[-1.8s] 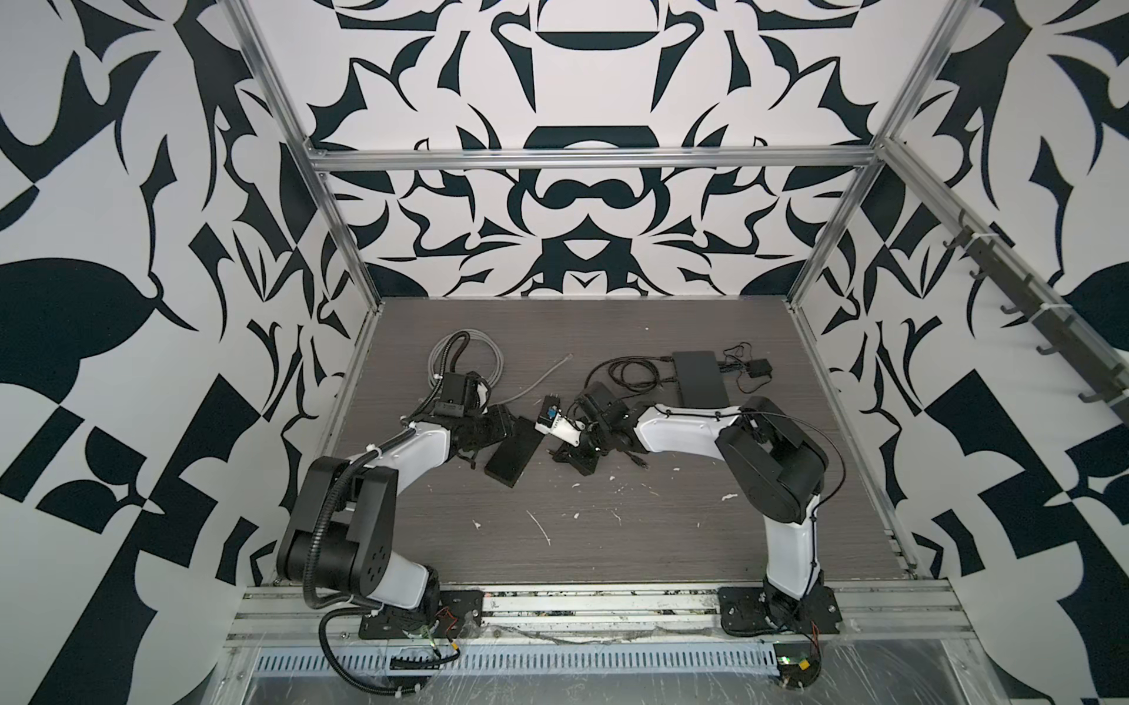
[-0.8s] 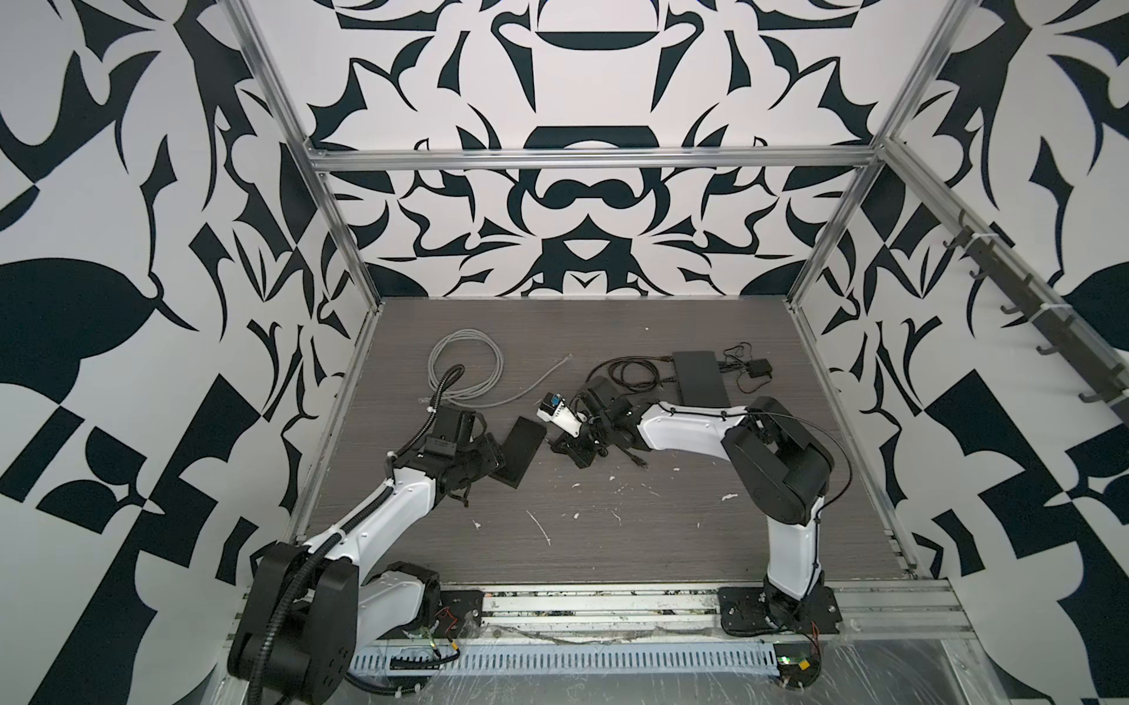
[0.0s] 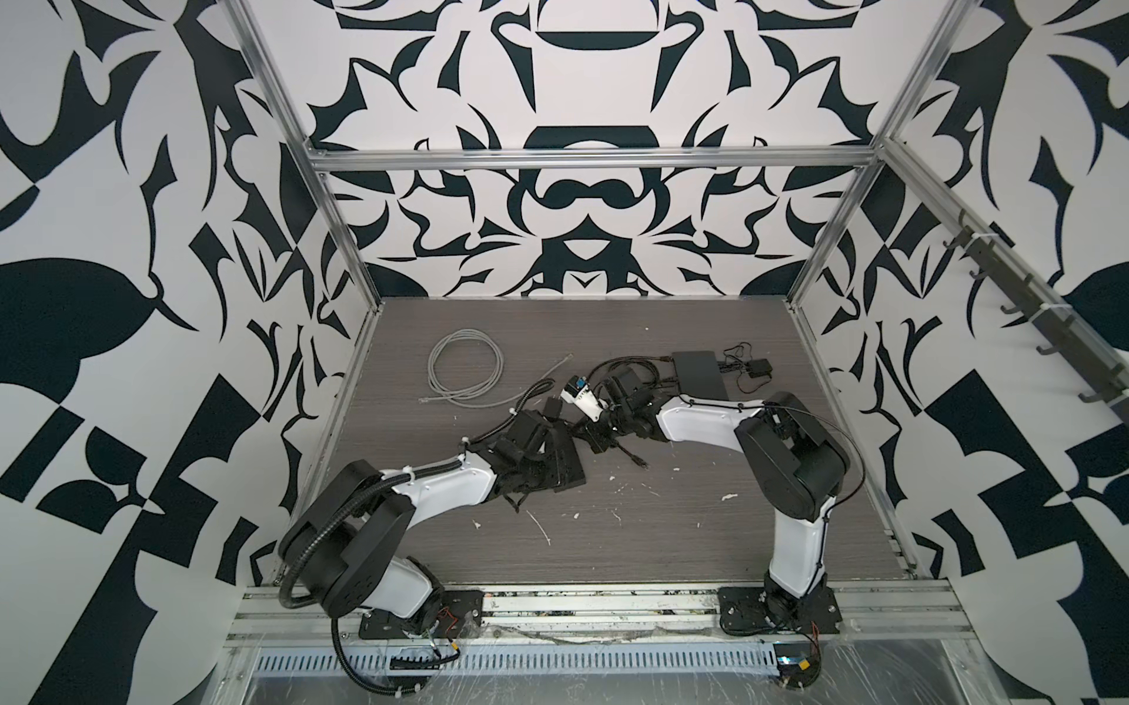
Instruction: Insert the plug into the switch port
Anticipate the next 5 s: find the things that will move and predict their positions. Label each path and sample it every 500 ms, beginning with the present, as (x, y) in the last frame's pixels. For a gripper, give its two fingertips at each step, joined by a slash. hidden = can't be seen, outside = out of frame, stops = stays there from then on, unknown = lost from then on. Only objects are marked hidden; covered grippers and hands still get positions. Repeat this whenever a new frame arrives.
black power adapter with cord: (575, 421) (574, 421) (573, 420) (571, 419) (571, 419) (571, 419) (571, 419) (587, 432) (598, 440) stops
robot's left gripper: (548, 476)/(570, 472) (546, 451)/(569, 445) (514, 456)/(536, 446) (515, 455)/(537, 445) (520, 457)/(542, 448) (522, 457)/(544, 448) (519, 455)/(541, 447) (510, 424)/(534, 416) (533, 408)/(555, 403) stops
robot's right gripper: (573, 434)/(574, 434) (563, 432)/(563, 432) (581, 417)/(581, 417) (557, 435)/(557, 435) (568, 421)/(568, 421) (572, 428)/(572, 428) (553, 439)/(553, 439) (578, 439)/(578, 439) (617, 477)/(617, 477) (606, 490)/(606, 490) (604, 483)/(604, 482)

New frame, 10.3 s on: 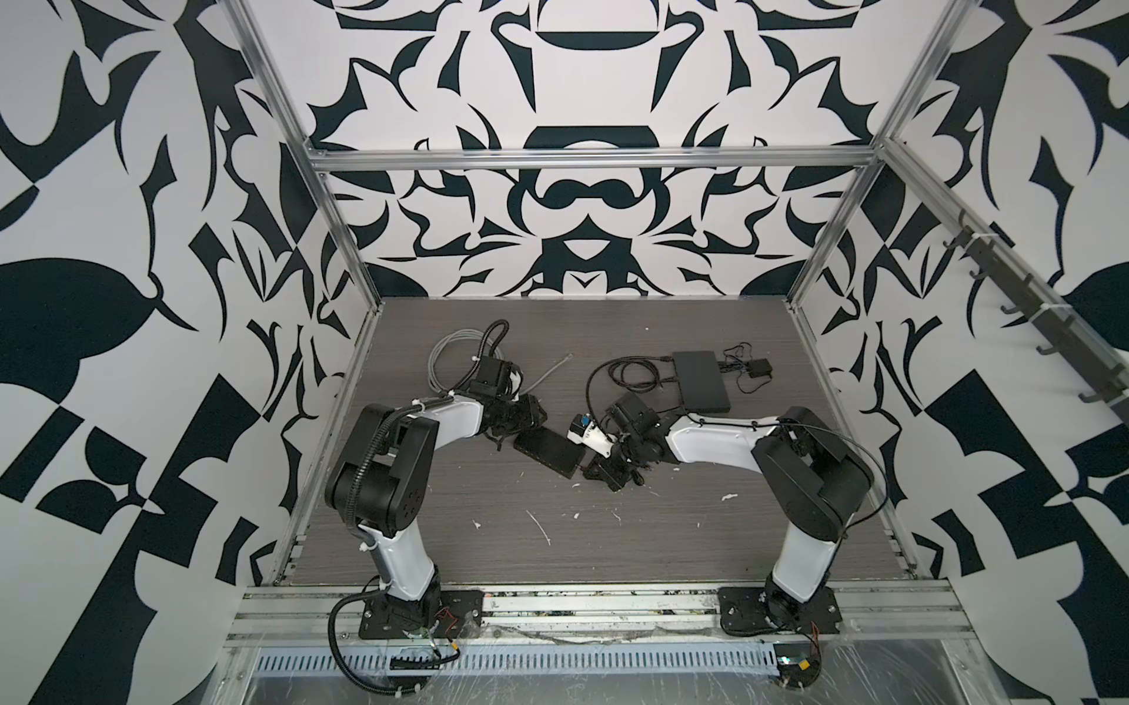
small black network switch: (549, 449) (547, 451) (547, 451) (547, 451) (545, 451) (542, 451) (538, 450) (532, 444) (531, 442) (525, 451) (524, 453)
robot's left gripper: (529, 423)/(547, 418) (529, 423)/(546, 418) (530, 423)/(547, 418) (531, 422)/(547, 417) (530, 423)/(545, 418) (523, 429)/(539, 424) (521, 427)/(536, 422) (512, 425)/(527, 419) (509, 423)/(524, 417) (487, 444)/(506, 433) (491, 444)/(509, 433)
robot's right gripper: (589, 477)/(589, 477) (586, 479)/(586, 479) (585, 479)/(585, 479) (585, 476)/(585, 476) (583, 474)/(583, 474) (582, 473)/(582, 473) (576, 472)/(576, 472) (567, 462)/(568, 461) (564, 457)/(565, 456) (574, 464)/(581, 449) (581, 457)/(588, 443)

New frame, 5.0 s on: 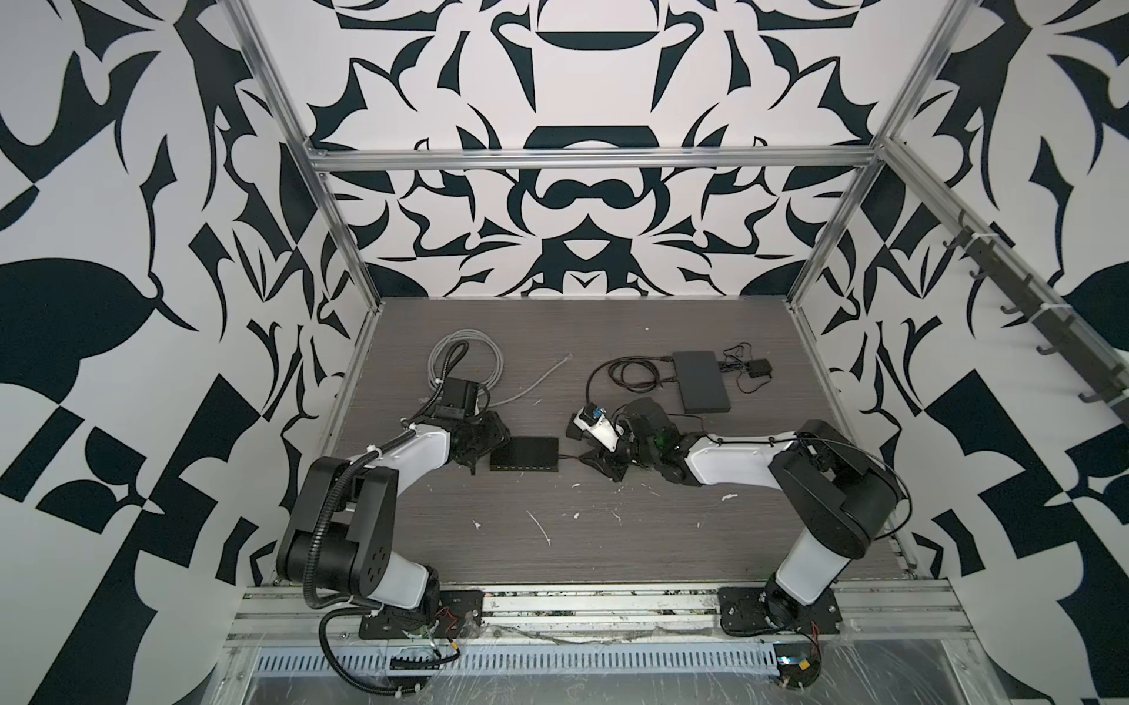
coiled grey ethernet cable: (473, 368) (473, 368) (473, 368) (473, 368) (473, 368) (473, 368) (473, 368) (473, 368) (473, 368) (474, 378) (476, 394)
robot's left gripper: (491, 444)/(509, 433) (494, 416)/(515, 407) (516, 362)/(533, 360) (429, 396)/(451, 387) (439, 389)/(456, 381) (537, 352)/(556, 352) (545, 361)/(563, 362) (550, 366)/(564, 366) (548, 369)/(554, 369) (546, 374)/(550, 374) (546, 376)/(547, 377)
robot's right gripper: (581, 457)/(588, 443) (583, 430)/(597, 416) (610, 404)/(626, 396) (596, 408)/(611, 399) (594, 412)/(608, 403) (610, 405)/(625, 398) (614, 402)/(630, 395) (616, 402)/(632, 395) (625, 400)/(625, 400) (618, 404)/(618, 404) (602, 414)/(602, 414)

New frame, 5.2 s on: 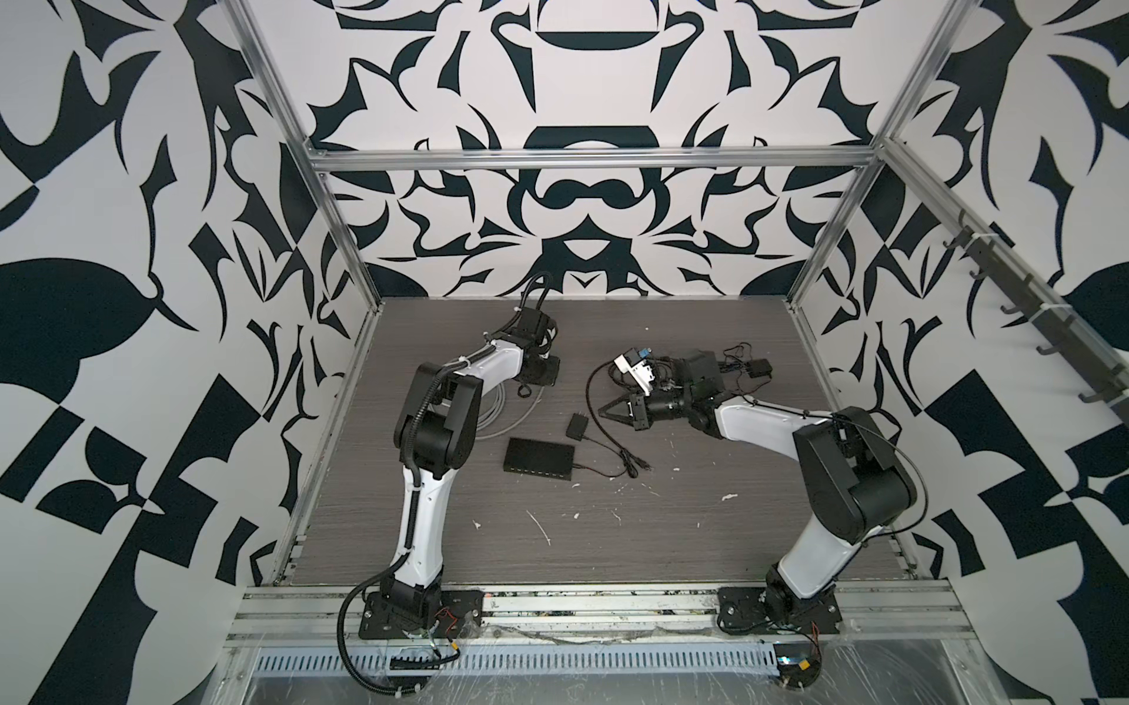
small black network switch: (538, 458) (538, 458) (538, 458) (538, 458) (538, 458) (538, 458) (538, 458) (541, 454) (557, 429) (570, 408) (571, 406)
black power adapter with cord: (598, 446) (598, 446) (598, 446) (598, 446) (598, 446) (598, 446) (598, 446) (600, 445) (611, 440) stops
coiled grey ethernet cable: (476, 400) (471, 404) (473, 404) (474, 404) (473, 406) (466, 415) (451, 439) (442, 461) (444, 455) stops
robot's left gripper: (545, 376)/(545, 376) (535, 380)/(541, 381) (544, 377)/(556, 381) (548, 387)/(557, 392) (559, 388)/(560, 389) (544, 377)/(546, 378) (512, 399)/(514, 399) (507, 408)/(509, 408) (520, 395)/(521, 396) (526, 410)/(527, 410) (530, 419)/(532, 420)
robot's right gripper: (601, 412)/(601, 412) (610, 409)/(610, 409) (613, 411)/(613, 411) (614, 411)/(614, 411) (615, 410)/(615, 410) (582, 428)/(591, 419) (557, 476)/(566, 444) (550, 474)/(557, 442) (568, 439)/(581, 418) (572, 423)/(590, 408) (570, 423)/(591, 407)

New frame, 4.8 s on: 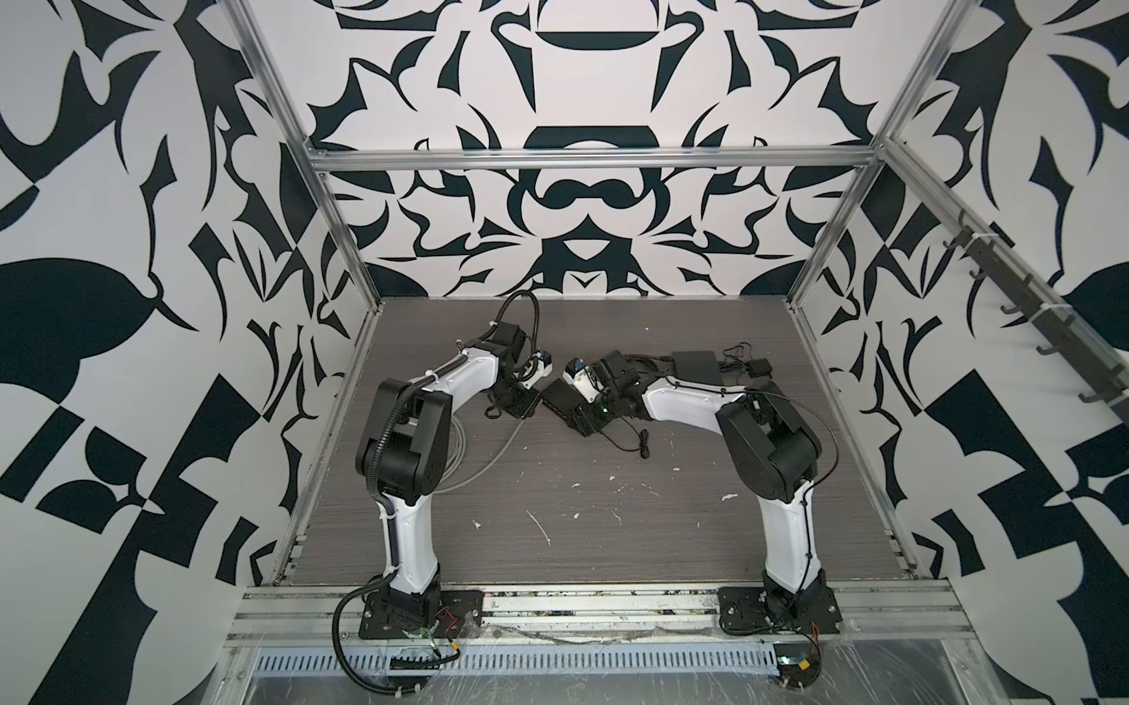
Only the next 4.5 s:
coiled grey ethernet cable: (446, 449) (446, 449) (451, 451) (460, 451) (467, 450) (472, 450) stops
robot's left gripper: (531, 413)/(532, 414) (531, 416)/(533, 417) (538, 420)/(540, 421) (558, 410)/(559, 410) (570, 411)/(571, 412) (572, 412)/(573, 413) (573, 412)/(574, 413) (572, 412)/(574, 413) (569, 421)/(578, 429) (575, 419)/(585, 430)
robot's right gripper: (571, 422)/(590, 407) (571, 424)/(591, 408) (570, 417)/(591, 402) (587, 395)/(600, 388) (583, 402)/(589, 396) (578, 406)/(582, 401) (575, 398)/(577, 396) (576, 400)/(577, 399) (584, 406)/(586, 407) (590, 403)/(592, 404)

